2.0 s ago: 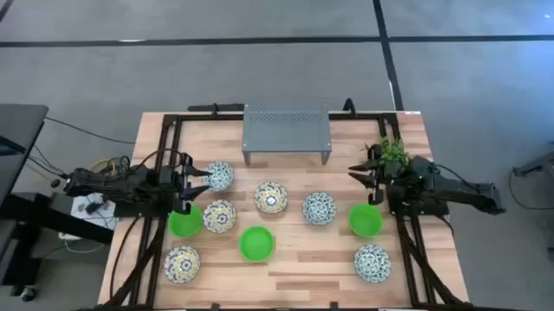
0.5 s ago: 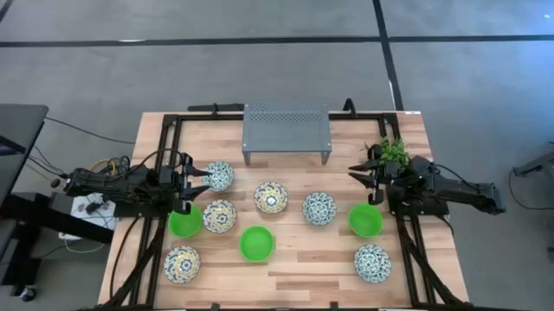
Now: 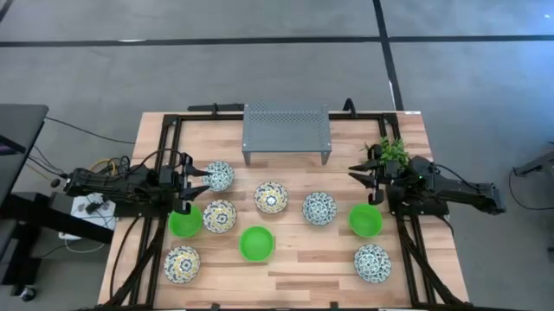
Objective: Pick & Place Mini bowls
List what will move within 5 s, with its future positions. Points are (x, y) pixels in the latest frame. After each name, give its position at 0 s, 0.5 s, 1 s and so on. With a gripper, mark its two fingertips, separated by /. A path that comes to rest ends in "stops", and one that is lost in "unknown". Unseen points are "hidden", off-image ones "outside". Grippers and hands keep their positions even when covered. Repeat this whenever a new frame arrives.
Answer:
robot's left gripper: (211, 174)/(211, 186) (211, 174)/(211, 186) (211, 174)/(211, 186) (211, 174)/(211, 186) (210, 173)/(209, 185) (212, 171)/(211, 182) (232, 172)/(231, 183) stops
robot's right gripper: (349, 172)/(349, 168) (349, 172)/(349, 168) (349, 172)/(349, 168) (349, 172)/(349, 168) (357, 165)/(357, 160) (353, 168)/(352, 163) (333, 180)/(331, 171) (316, 189)/(316, 181) (319, 196)/(321, 189) (320, 196)/(321, 194) (315, 193)/(315, 192)

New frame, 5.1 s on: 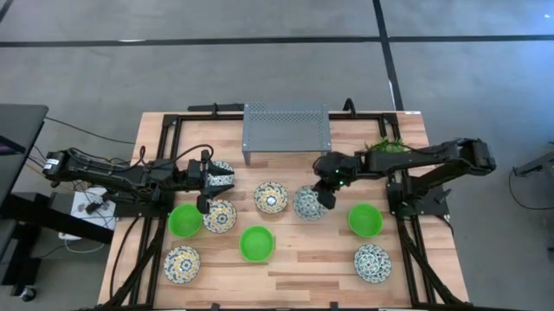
blue-and-white patterned bowl: (310, 203) (308, 145) (313, 136) (318, 126) stops
robot's left gripper: (235, 173)/(234, 185) (235, 173)/(234, 185) (235, 173)/(234, 185) (235, 173)/(234, 185) (235, 173)/(234, 185) (235, 173)/(234, 185) (237, 179)/(236, 191) (244, 190)/(243, 201) stops
robot's right gripper: (312, 189)/(312, 188) (318, 130)/(318, 129) (326, 119)/(327, 119) (328, 117)/(329, 117) (328, 116)/(330, 114) (325, 109)/(331, 103) (331, 163)/(331, 153) (330, 208)/(329, 201) (348, 212)/(348, 205) (355, 211)/(355, 204) (353, 209)/(353, 207)

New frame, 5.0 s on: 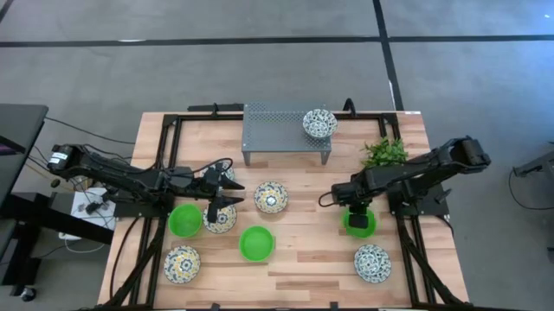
green bowl: (359, 222) (315, 199) (293, 136) (285, 117) (285, 119) stops
robot's right gripper: (353, 209)/(353, 207) (319, 182)/(320, 182) (302, 122)/(302, 122) (295, 106)/(295, 106) (293, 110)/(293, 110) (295, 110)/(295, 110) (295, 110)/(295, 109) (293, 111)/(296, 107) (286, 117)/(289, 110) (301, 136)/(302, 129) (311, 172)/(312, 166)

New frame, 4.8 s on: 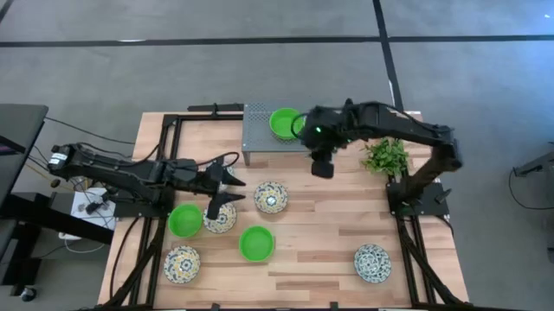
yellow-and-blue patterned bowl: (271, 198) (271, 198) (271, 198) (271, 198) (269, 191) (265, 180) (259, 162) (250, 135) (247, 123) stops
robot's left gripper: (246, 185)/(245, 196) (260, 192)/(259, 202) (265, 204)/(263, 214) (264, 206)/(261, 214) (264, 207)/(264, 207) (263, 202)/(263, 202) (258, 169)/(258, 169) (252, 143)/(252, 143) (250, 136)/(250, 136) stops
robot's right gripper: (309, 156)/(310, 150) (308, 186)/(308, 181) stops

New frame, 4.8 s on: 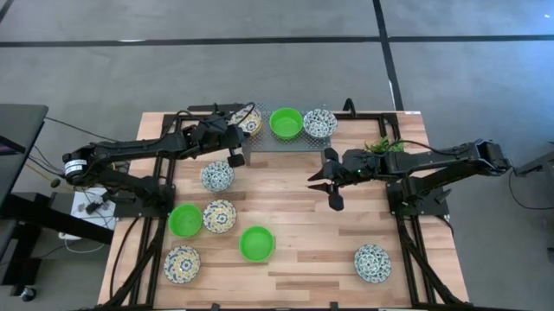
blue-and-white patterned bowl: (218, 176) (218, 176) (218, 176) (218, 176) (218, 176) (218, 176) (218, 176) (218, 175) (217, 175) (212, 173) (230, 180)
robot's left gripper: (250, 135)/(250, 135) (250, 134)/(251, 136) (250, 133)/(251, 136) (251, 133)/(251, 135) (252, 129)/(254, 139) (241, 161)/(242, 171) (222, 185)/(225, 192) (220, 182)/(223, 189) (220, 184)/(223, 192) (217, 187)/(217, 188) (234, 194)/(234, 195)
robot's right gripper: (308, 187)/(308, 181) (308, 187)/(308, 181) (308, 187)/(308, 181) (308, 187)/(307, 181) (307, 186)/(306, 180) (307, 186)/(306, 179) (306, 186)/(306, 180) (300, 187)/(299, 179) (287, 186)/(287, 173) (281, 185)/(280, 172) (270, 195)/(268, 185)

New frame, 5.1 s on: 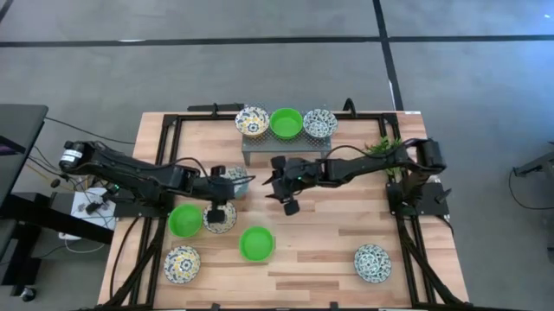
blue-and-white patterned bowl: (234, 182) (239, 184) (244, 186) (248, 188) (249, 186) (251, 187) (277, 171) (307, 145) (327, 111) (321, 114) (319, 119)
robot's left gripper: (235, 196)/(235, 197) (238, 199)/(238, 200) (238, 203)/(238, 203) (245, 203)/(244, 204) (252, 199)/(250, 204) (255, 189)/(253, 201) (252, 182)/(253, 192) stops
robot's right gripper: (266, 196)/(263, 186) (256, 200)/(251, 189) (254, 199)/(248, 189) (259, 199)/(255, 192) (257, 200)/(256, 198) (261, 202)/(261, 201) (275, 198)/(275, 198) (306, 157)/(306, 157) (319, 126)/(319, 126) (315, 129)/(315, 129) (312, 132)/(313, 131)

